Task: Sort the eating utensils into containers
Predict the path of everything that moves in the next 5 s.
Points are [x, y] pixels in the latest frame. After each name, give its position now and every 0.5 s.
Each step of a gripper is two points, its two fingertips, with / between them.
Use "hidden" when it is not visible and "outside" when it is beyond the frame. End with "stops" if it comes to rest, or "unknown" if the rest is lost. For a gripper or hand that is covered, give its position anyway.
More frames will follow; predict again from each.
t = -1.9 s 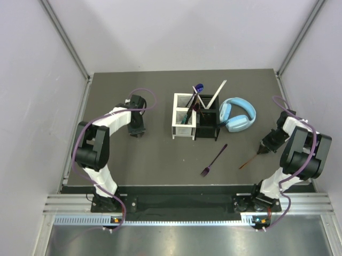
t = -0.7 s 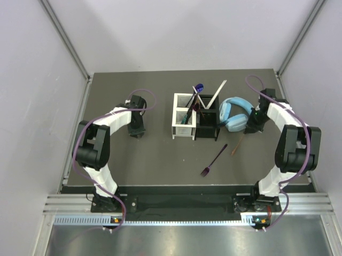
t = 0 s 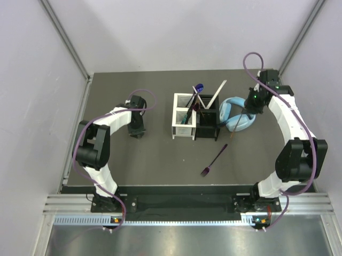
copper spoon: [239, 120] [236, 98] [225, 87] [214, 76] [205, 70] [198, 72] [192, 86] [191, 90] stops
right gripper: [242, 111]/[245, 113] [237, 92]/[239, 94] [225, 82]/[228, 84] [214, 72]/[217, 73] [205, 65]/[208, 67] [198, 67]/[200, 68] [192, 81]/[194, 82] [191, 86]/[193, 87] stops

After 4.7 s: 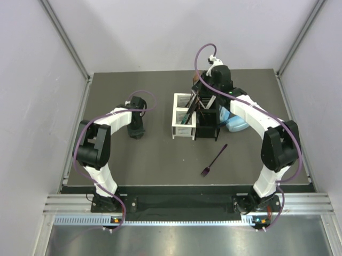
right gripper: [191, 88]/[194, 90] [191, 88]/[194, 90] [192, 88]/[194, 89] [191, 88]/[194, 90] [191, 88]/[194, 90] [190, 89]/[195, 92] [190, 91]/[199, 96] [223, 91]/[232, 98] [240, 118]/[250, 124] [236, 140]/[247, 143] [227, 155]/[238, 156]

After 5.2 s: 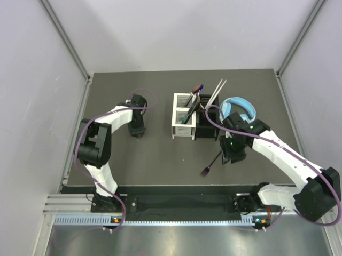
purple fork: [214, 161] [214, 161] [214, 161] [214, 161] [214, 161] [214, 161] hidden hidden [200, 146] [197, 144] [196, 143]
left gripper: [134, 137]/[143, 137] [135, 138]/[144, 138] [153, 142]/[163, 144] [183, 152]/[192, 157] [197, 161]/[206, 166] [201, 165]/[209, 170] [201, 171]/[207, 174] [194, 163]/[199, 165] [180, 149]/[185, 151] [161, 137]/[168, 138] [145, 130]/[155, 129]
right gripper: [223, 163]/[234, 162] [228, 150]/[239, 151] [236, 129]/[246, 131] [244, 108]/[253, 111] [247, 107]/[256, 110] [245, 113]/[254, 116] [243, 114]/[253, 118] [240, 116]/[250, 121] [229, 122]/[239, 127] [209, 131]/[219, 136] [190, 139]/[201, 145]

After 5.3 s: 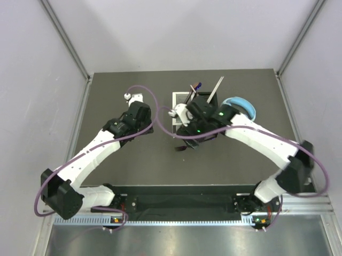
purple fork: [196, 143] [196, 143] [196, 143] [196, 143] hidden [196, 143] [195, 144] [194, 144] [195, 146] [195, 148] [189, 153]
left gripper: [142, 134]/[152, 133] [141, 138]/[152, 137] [142, 140]/[152, 139] [143, 143]/[153, 143] [143, 147]/[154, 146] [144, 148]/[155, 148] [144, 149]/[155, 148] [143, 148]/[154, 148] [143, 147]/[154, 147] [141, 146]/[151, 146] [135, 145]/[146, 145]
right gripper: [183, 140]/[194, 148] [176, 138]/[190, 144] [176, 140]/[190, 147] [178, 150]/[194, 155] [175, 152]/[191, 155] [178, 151]/[192, 155] [180, 150]/[192, 156] [178, 150]/[188, 155] [181, 149]/[189, 154] [185, 148]/[189, 152] [180, 148]/[180, 152]

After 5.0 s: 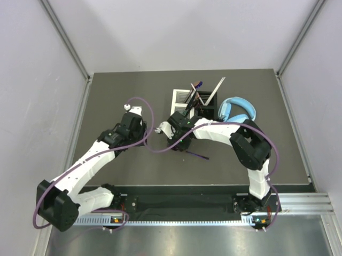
purple fork: [189, 153] [183, 157] [173, 141] [181, 117] [198, 104] [202, 107] [202, 110] stops
left gripper: [136, 146]/[146, 145] [122, 140]/[133, 138] [118, 137]/[129, 134] [120, 133]/[131, 129] [124, 130]/[135, 127] [126, 129]/[138, 125] [129, 126]/[142, 121] [135, 117]/[149, 112] [141, 117]/[154, 114] [142, 114]/[155, 111] [142, 114]/[156, 111]
right gripper: [180, 148]/[181, 151] [176, 151]/[176, 155] [167, 134]/[166, 137] [179, 111]/[179, 114] [198, 98]/[199, 101] [204, 102]/[208, 107] [207, 105]/[213, 113] [225, 79]/[232, 88] [245, 91]/[253, 98] [251, 92]/[260, 98] [253, 92]/[262, 98]

